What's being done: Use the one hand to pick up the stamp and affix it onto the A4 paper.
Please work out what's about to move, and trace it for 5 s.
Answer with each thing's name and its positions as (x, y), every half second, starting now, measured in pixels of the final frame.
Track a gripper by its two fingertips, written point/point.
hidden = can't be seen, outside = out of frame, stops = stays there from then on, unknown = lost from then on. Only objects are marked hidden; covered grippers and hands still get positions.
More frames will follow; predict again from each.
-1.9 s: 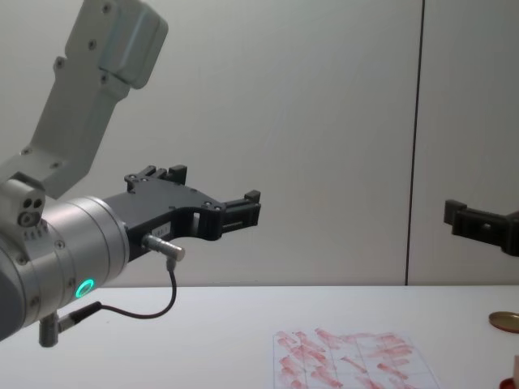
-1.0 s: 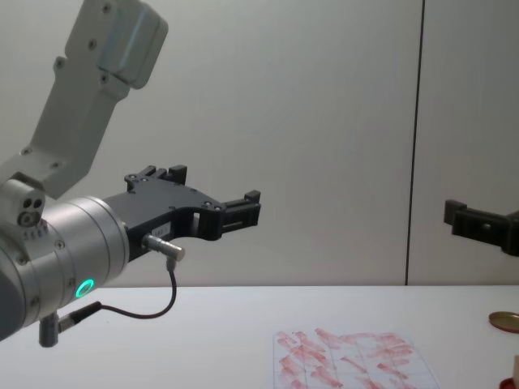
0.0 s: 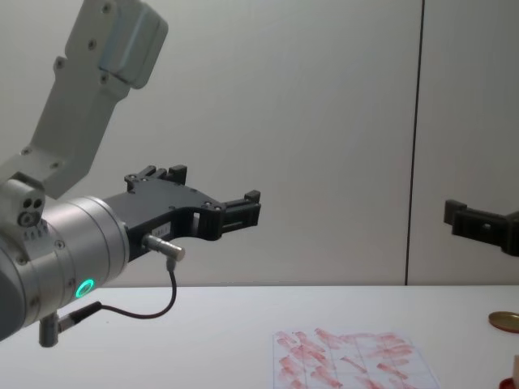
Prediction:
right gripper: (450, 211)/(517, 204) (457, 220)/(517, 212) (474, 236)/(517, 227) (496, 259)/(517, 249) (506, 274)/(517, 263) (513, 288)/(517, 277) (507, 302)/(517, 290) (501, 315)/(517, 304) (499, 331)/(517, 319) (500, 347)/(517, 336) (500, 364)/(517, 352)

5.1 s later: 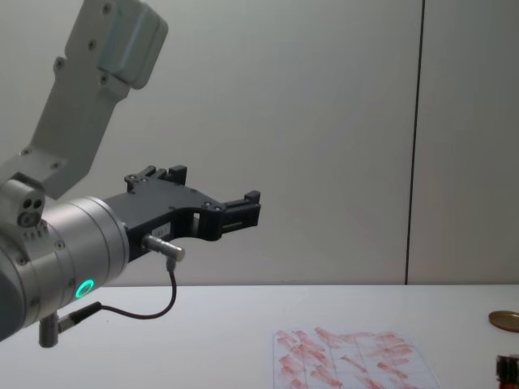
wooden stamp: (517, 374) (517, 375) (517, 375) (517, 363) (508, 300) (453, 285) (392, 327) (357, 365) (346, 378) (340, 383) (333, 387)
right gripper: (500, 367)/(517, 356) (504, 370)/(517, 361) (508, 372)/(517, 367) (509, 358)/(517, 355) (495, 292)/(513, 289) (440, 278)/(460, 275) (379, 324)/(398, 319) (344, 364)/(364, 359) (333, 379)/(353, 373) (327, 383)/(348, 379) (322, 387)/(342, 384)

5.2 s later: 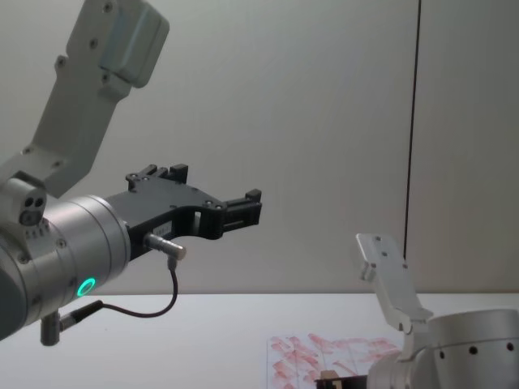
wooden stamp: (331, 387) (342, 375) (387, 356) (442, 337) (496, 317) (513, 347) (517, 373) stops
right gripper: (319, 387)/(340, 386) (328, 372)/(349, 367) (373, 352)/(393, 347) (427, 330)/(447, 326) (481, 309)/(501, 306) (500, 340)/(516, 337) (500, 365)/(517, 360) (486, 344)/(517, 336) (484, 303)/(517, 295) (495, 275)/(517, 267) (505, 246)/(517, 238)

